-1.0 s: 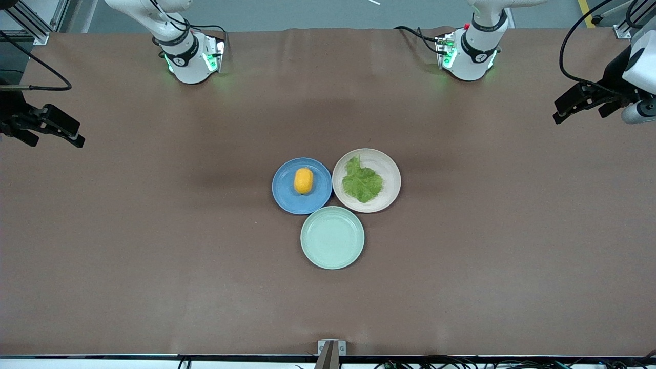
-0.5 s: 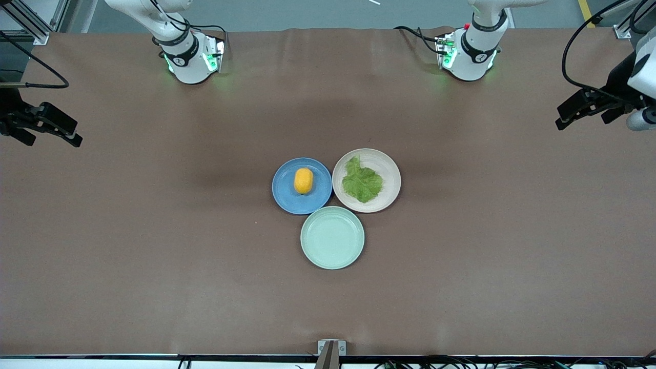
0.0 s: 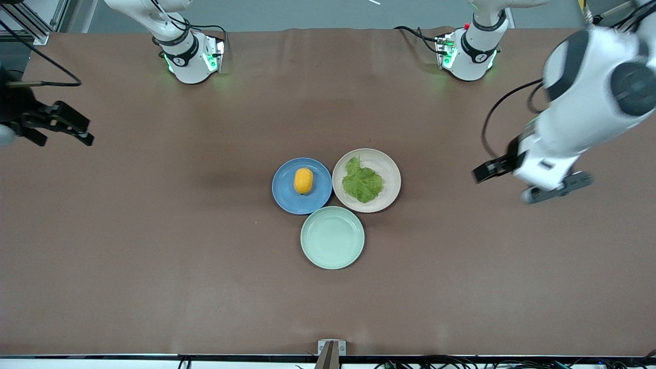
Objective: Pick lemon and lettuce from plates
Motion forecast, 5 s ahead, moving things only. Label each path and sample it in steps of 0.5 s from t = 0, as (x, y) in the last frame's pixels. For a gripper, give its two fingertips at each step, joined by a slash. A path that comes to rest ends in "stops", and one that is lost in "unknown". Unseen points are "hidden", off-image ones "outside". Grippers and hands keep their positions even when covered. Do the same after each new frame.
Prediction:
yellow lemon: (303, 181) (303, 181) (303, 181) (303, 181) (303, 181) (303, 181) (288, 182) (178, 182) (162, 192) (146, 201) (144, 202)
green lettuce leaf: (362, 181) (362, 181) (362, 181) (362, 181) (395, 190) (441, 201) (481, 212) (484, 218) stops
robot's left gripper: (477, 180)/(510, 169) (389, 196)/(413, 181) (359, 185)/(379, 167) (355, 181)/(372, 165) (375, 184)/(378, 181) (456, 194)/(457, 193) (479, 213)/(481, 209) (504, 231)/(522, 211) (562, 183)/(600, 167) (563, 142)/(607, 132) (574, 123)/(621, 120)
robot's right gripper: (49, 143)/(93, 142) (160, 148)/(199, 143) (267, 155)/(299, 152) (296, 164)/(324, 163) (288, 180)/(316, 180) (294, 182)/(314, 182) (288, 184)/(306, 184) (164, 185)/(186, 184) (109, 201)/(129, 200) (132, 204)/(150, 204) (136, 203)/(154, 202)

